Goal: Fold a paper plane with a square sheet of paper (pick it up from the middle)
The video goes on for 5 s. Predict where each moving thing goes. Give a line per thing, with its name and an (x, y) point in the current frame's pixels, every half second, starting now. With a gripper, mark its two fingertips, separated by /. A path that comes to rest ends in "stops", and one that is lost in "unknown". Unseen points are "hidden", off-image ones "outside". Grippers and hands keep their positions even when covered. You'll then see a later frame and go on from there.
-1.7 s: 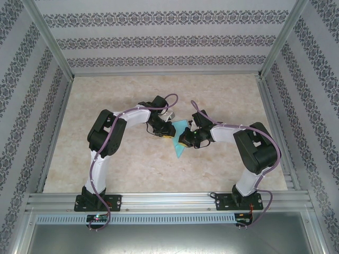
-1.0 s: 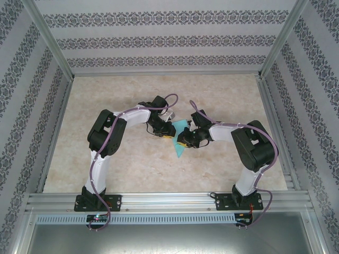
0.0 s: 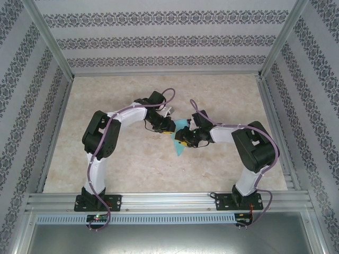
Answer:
robot's left gripper: (172, 133)/(175, 132) (173, 135)/(175, 135) (175, 139)/(177, 139) (174, 143)/(176, 142) stops
robot's right gripper: (175, 140)/(179, 142) (178, 143)/(178, 143) (178, 143)/(178, 143) (178, 143)/(178, 143) (179, 141)/(179, 142) (182, 141)/(182, 141) (184, 139)/(185, 139) (188, 135)/(188, 135) (185, 137)/(185, 137) (177, 146)/(177, 146) (175, 147)/(175, 147)

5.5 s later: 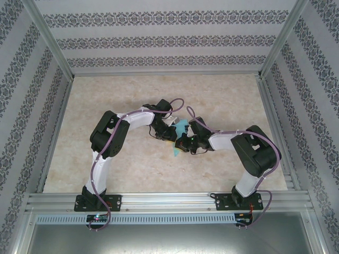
robot's right gripper: (175, 147)/(175, 147) (173, 152)/(173, 152) (178, 151)/(178, 151) (177, 152)/(177, 152) (174, 152)/(174, 153) (172, 151)/(173, 151) (172, 158)/(172, 158) (180, 145)/(181, 146) (187, 137)/(191, 141) stops

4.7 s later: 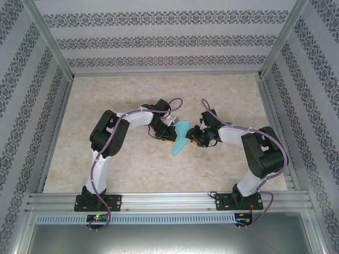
robot's right gripper: (187, 138)/(191, 141) (184, 135)/(188, 138) (184, 137)/(185, 137) (186, 139)/(186, 139) (187, 140)/(187, 140) (187, 140)/(187, 140) (187, 140)/(187, 140) (187, 140)/(187, 140) (185, 138)/(187, 139) (185, 139)/(186, 140) (185, 142)/(185, 142)

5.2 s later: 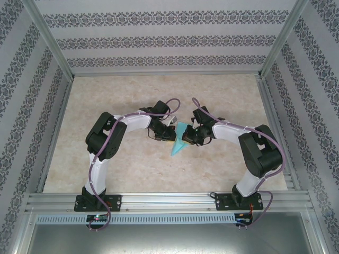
robot's right gripper: (183, 141)/(183, 141) (182, 141)/(185, 143) (181, 144)/(183, 145) (180, 143)/(181, 144) (179, 142)/(181, 143) (180, 141)/(181, 142) (178, 142)/(179, 142) (176, 141)/(178, 142) (175, 141)/(177, 142) stops

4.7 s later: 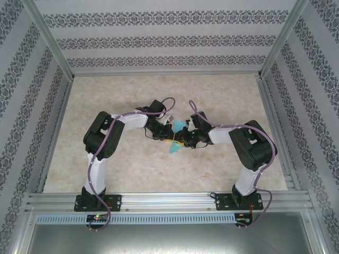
robot's left gripper: (173, 140)/(173, 140) (171, 138)/(173, 138) (168, 145)/(171, 145) (171, 146)/(174, 145) (170, 148)/(172, 148) (170, 149)/(172, 149) (170, 149)/(172, 149) (170, 149)/(172, 149) (170, 149)/(173, 149) (172, 145)/(174, 145) (170, 146)/(173, 146)
robot's right gripper: (174, 140)/(176, 142) (173, 139)/(176, 141) (173, 139)/(176, 141) (174, 140)/(176, 142) (174, 140)/(176, 141) (176, 136)/(179, 138) (177, 131)/(179, 132) stops

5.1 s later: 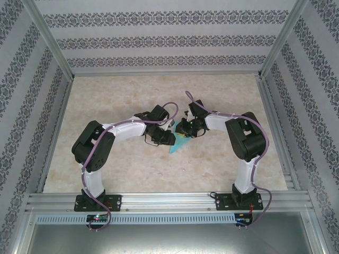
light blue folded paper: (181, 135) (181, 136) (181, 136) (182, 137) (182, 138) (183, 138) (183, 138) (184, 139) (184, 139) stops
robot's left gripper: (170, 144)/(174, 144) (172, 145)/(173, 145) (173, 147)/(174, 147) (175, 149)/(176, 149) (176, 150)/(177, 150) (173, 146)/(177, 146) (172, 150)/(175, 151) (176, 151)/(177, 151) (177, 154)/(178, 154) (179, 155)/(180, 155) (180, 155)/(182, 155)

